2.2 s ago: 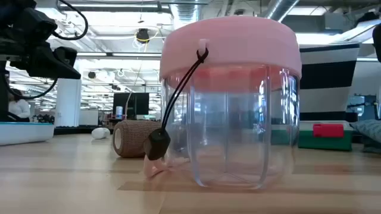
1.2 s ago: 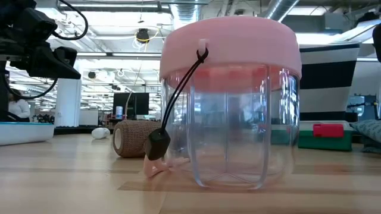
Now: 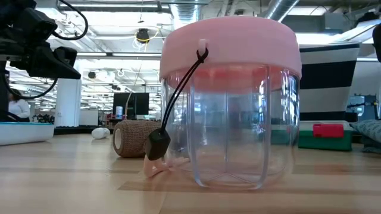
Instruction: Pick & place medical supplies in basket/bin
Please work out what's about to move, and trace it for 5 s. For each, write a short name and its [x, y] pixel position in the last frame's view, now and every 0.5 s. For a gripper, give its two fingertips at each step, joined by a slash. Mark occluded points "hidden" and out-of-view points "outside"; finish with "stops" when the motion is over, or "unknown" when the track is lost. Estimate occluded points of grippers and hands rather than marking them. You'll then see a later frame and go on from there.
robot's left gripper: [80, 77]/[80, 77] [80, 77]/[80, 77] [86, 77]/[86, 77] [90, 25]/[90, 25] outside [93, 9]/[93, 9] [97, 17]/[97, 17] [101, 53]/[101, 51] [99, 68]/[102, 60] [103, 46]/[106, 38] [101, 85]/[109, 81]
robot's right gripper: outside outside outside outside outside outside outside outside outside outside/[306, 1] [273, 13]/[270, 23]

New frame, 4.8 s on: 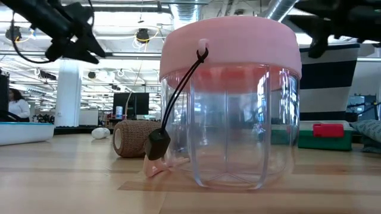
navy and white striped basket: [282, 91] [282, 91] [282, 91] [282, 91] [282, 91] [279, 91] [275, 90] [271, 90] stops
robot's left gripper: [100, 64]/[107, 59] [97, 113]/[106, 113] [96, 135]/[106, 136] [125, 126]/[126, 126] [211, 19]/[213, 18] [255, 55]/[258, 53] [243, 67]/[250, 64] [236, 6]/outside outside outside outside
robot's right gripper: [291, 8]/[287, 18] [253, 21]/[253, 30] [249, 22]/[249, 30] [250, 18]/[250, 26] [249, 17]/[248, 25] [257, 16]/[255, 25] [261, 31]/[259, 38] [250, 54]/[249, 59] [237, 49]/[233, 58] [218, 86]/[224, 89] [219, 95]/[226, 97]

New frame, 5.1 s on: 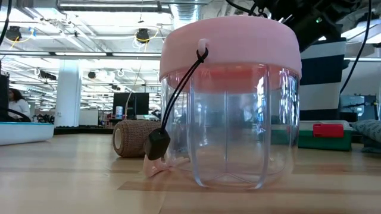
robot's right gripper: [219, 94]/[226, 97] [221, 93]/[227, 94] [221, 93]/[227, 95] [224, 98]/[229, 98] [227, 105]/[233, 105] [229, 105]/[231, 106] [211, 5]/[214, 8] [271, 30]/[276, 29] [274, 74]/[278, 72] [277, 96]/[283, 92] [258, 36]/[264, 36]

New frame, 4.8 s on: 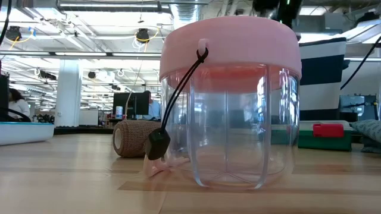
robot's left gripper: outside outside [111, 36]/[116, 35] [160, 89]/[165, 88] [166, 125]/[170, 127] [160, 133]/[164, 135] [182, 93]/[182, 93] [178, 82]/[178, 82] [194, 123]/[196, 125] [176, 135]/[181, 139] [188, 132]/[192, 133]
robot's right gripper: [267, 69]/[274, 66] outside/[272, 2] outside/[285, 5] [276, 11]/[273, 20] [263, 19]/[262, 26] stops

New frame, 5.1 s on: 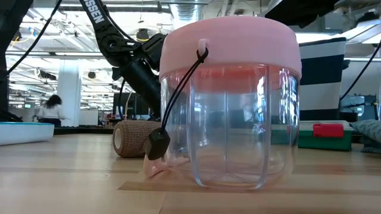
robot's left gripper: [189, 132]/[191, 133] [192, 131]/[194, 131] [191, 132]/[195, 131] [190, 127]/[195, 129] [195, 122]/[197, 128] [201, 127]/[204, 132] [203, 136]/[207, 137] [211, 129]/[214, 127] [229, 22]/[232, 19] [226, 46]/[230, 46] [222, 57]/[228, 55]
robot's right gripper: [264, 21]/[261, 27] [264, 21]/[262, 27] [264, 21]/[262, 27] [265, 20]/[262, 27] [268, 26]/[265, 32] [269, 29]/[267, 36] [270, 30]/[267, 38] [270, 30]/[267, 38] [268, 31]/[267, 38] [255, 42]/[255, 47] [258, 41]/[256, 48]

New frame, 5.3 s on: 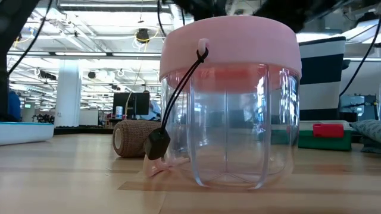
clear pill organizer jar with pink lid: [230, 101] [230, 101] [230, 101] [212, 101] [168, 103] [112, 104] [94, 102] [114, 105] [169, 103] [167, 103] [128, 105]
brown bandage roll: [138, 139] [138, 139] [137, 139] [137, 139] hidden [208, 19] [257, 11] hidden hidden hidden hidden
navy and white striped basket: [271, 89] [268, 89] [265, 89] [263, 89] [262, 89] [262, 89] [262, 89] [262, 89] hidden hidden [262, 89]
robot's left gripper: [226, 31]/[233, 28] outside outside outside outside outside outside outside outside [118, 2]/outside [94, 61]/[79, 66]
robot's right gripper: [234, 38]/[233, 46] [180, 40]/[175, 50] [138, 87]/[136, 94] [147, 153]/[143, 154] [145, 156]/[142, 155] [178, 26]/[177, 28] [244, 19]/[245, 20] [257, 63]/[262, 64] [254, 74]/[258, 74] [248, 14]/[251, 18] outside

